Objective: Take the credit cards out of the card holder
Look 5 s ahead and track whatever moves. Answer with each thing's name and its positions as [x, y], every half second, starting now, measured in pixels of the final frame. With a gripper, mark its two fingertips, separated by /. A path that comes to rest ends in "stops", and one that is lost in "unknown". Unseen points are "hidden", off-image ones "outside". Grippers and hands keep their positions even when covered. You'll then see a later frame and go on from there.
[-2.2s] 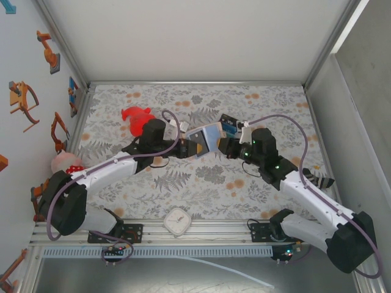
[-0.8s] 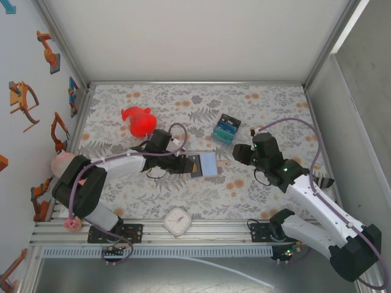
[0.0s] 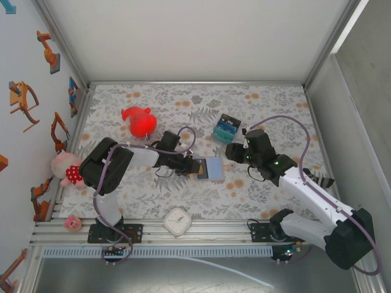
robot's left gripper: [201, 174]/[202, 173] [195, 173]/[200, 172] [181, 163]/[191, 164] [166, 157]/[185, 161] [172, 159]/[191, 165] stops
robot's right gripper: [228, 149]/[237, 150] [228, 149]/[237, 150] [227, 148]/[236, 150] [216, 154]/[220, 155] [206, 166]/[209, 167] [204, 168]/[206, 169] [204, 169]/[206, 170] [203, 169]/[203, 169] [204, 168]/[204, 168] [206, 167]/[206, 167] [207, 167]/[209, 168]

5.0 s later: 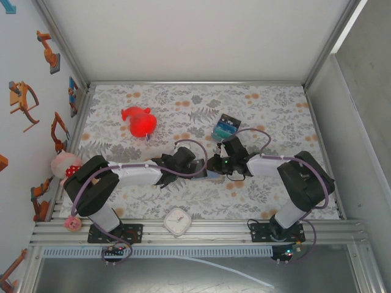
first black credit card: [200, 168] [200, 168] [199, 168] [199, 168] [200, 168] [201, 168] [201, 168] [203, 167] [209, 167] [217, 160] [225, 143]
robot's left gripper: [171, 159]/[190, 166] [171, 159]/[190, 167] [172, 159]/[191, 166] [173, 159]/[191, 166] [173, 159]/[192, 166] [173, 159]/[192, 165] [173, 159]/[192, 165] [173, 158]/[192, 165] [172, 158]/[191, 164] [170, 154]/[189, 162] [159, 141]/[180, 146]
robot's right gripper: [207, 167]/[209, 168] [204, 167]/[206, 168] [202, 166]/[204, 167] [204, 166]/[204, 166] [205, 166]/[205, 166] [205, 165]/[206, 166] [206, 166]/[206, 166] [208, 165]/[208, 165] [213, 165]/[213, 165] [219, 158]/[219, 158] [226, 141]/[226, 141]

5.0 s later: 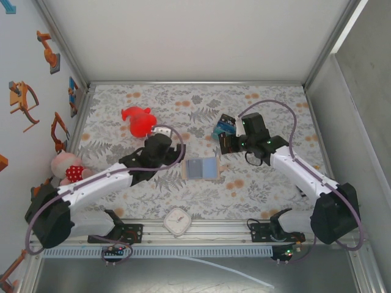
first black credit card: [225, 143] [227, 126] [231, 121] [231, 121] [231, 120] [231, 120] [231, 120] [231, 120] [231, 120] hidden hidden
robot's left gripper: [159, 141]/[181, 146] [151, 149]/[173, 149] [165, 155]/[183, 154] [177, 157]/[194, 157] [181, 158]/[198, 157] [183, 155]/[199, 154] [178, 149]/[195, 150] [171, 144]/[190, 145] [167, 144]/[186, 145] [155, 143]/[175, 143] [135, 149]/[155, 145]
robot's right gripper: [226, 141]/[226, 141] [227, 123]/[227, 123] [230, 116]/[230, 116] [231, 114]/[231, 114] [232, 116]/[232, 116] [231, 118]/[231, 118] [231, 120]/[231, 120] [232, 119]/[232, 119] [233, 117]/[235, 115] [233, 118]/[238, 116] [212, 143]/[220, 141]

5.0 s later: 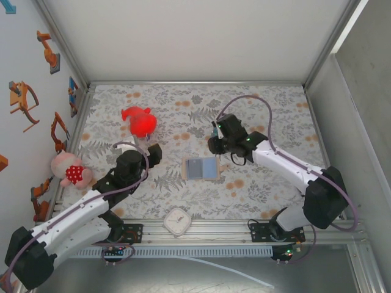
robot's left gripper: [134, 150]/[155, 145] [122, 158]/[142, 151] [113, 162]/[133, 154] [110, 165]/[130, 156] [110, 166]/[131, 157] [111, 167]/[131, 158] [111, 165]/[131, 156] [118, 160]/[139, 153] [129, 152]/[151, 147] [135, 151]/[156, 147] [140, 151]/[161, 149]
robot's right gripper: [212, 144]/[220, 142] [200, 163]/[208, 161] [195, 167]/[203, 165] [192, 169]/[201, 167] [188, 170]/[198, 167] [188, 172]/[198, 168] [190, 171]/[197, 169] [190, 172]/[193, 171] [191, 172]/[195, 171] [197, 170]/[203, 168] [206, 170]/[213, 168]

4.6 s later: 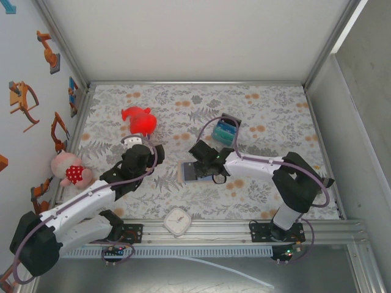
robot's left gripper: [136, 150]/[158, 147] [140, 151]/[161, 149] [149, 155]/[170, 156] [157, 162]/[177, 166] [162, 164]/[182, 168] [160, 166]/[180, 171] [161, 166]/[181, 170] [161, 165]/[182, 169] stops
robot's right gripper: [199, 169]/[204, 168] [208, 169]/[215, 168] [215, 160]/[222, 160] [208, 163]/[212, 163] [200, 168]/[202, 168] [198, 165]/[200, 166] [197, 167]/[199, 168] stops

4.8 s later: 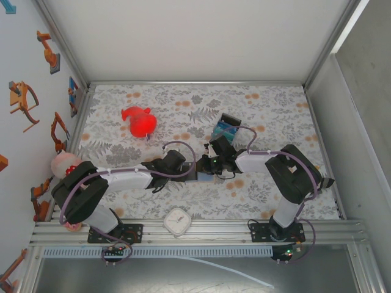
robot's right gripper: [196, 169]/[197, 170] [195, 169]/[197, 169] [195, 169]/[197, 170] [194, 168]/[197, 170] [195, 168]/[198, 170] [195, 168]/[196, 169] [195, 167]/[197, 168] [196, 167]/[197, 167] [198, 167]/[198, 167] [202, 169]/[202, 169] [204, 169]/[204, 169]

